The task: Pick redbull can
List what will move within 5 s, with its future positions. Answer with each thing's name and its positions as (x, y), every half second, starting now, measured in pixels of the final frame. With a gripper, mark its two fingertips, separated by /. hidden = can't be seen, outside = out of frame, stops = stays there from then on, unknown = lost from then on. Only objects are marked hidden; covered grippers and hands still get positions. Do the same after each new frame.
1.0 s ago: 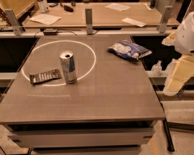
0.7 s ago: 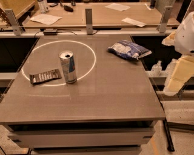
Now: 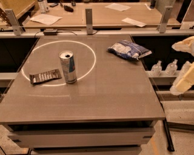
white gripper with yellow fingers: (173, 91)/(173, 47) (176, 94)/(175, 52) (173, 95)/(166, 56) (169, 95)/(164, 56) (164, 94)/(161, 56) (154, 95)/(156, 59) (134, 100)/(147, 68) (122, 97)/(135, 65) (111, 93)/(123, 61) (100, 91)/(111, 59) (90, 88)/(102, 57)

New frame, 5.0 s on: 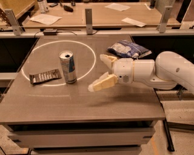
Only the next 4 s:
silver and blue Red Bull can: (69, 67) (69, 67) (69, 67) (69, 67) (69, 67) (69, 67) (69, 67) (70, 64) (71, 56)
white gripper with yellow fingers: (90, 88)/(102, 57) (85, 91)/(97, 59) (79, 91)/(91, 59) (73, 87)/(86, 56) (68, 84)/(81, 54) (63, 79)/(75, 56) (59, 74)/(69, 58) (61, 69)/(68, 57) (62, 59)/(69, 49)

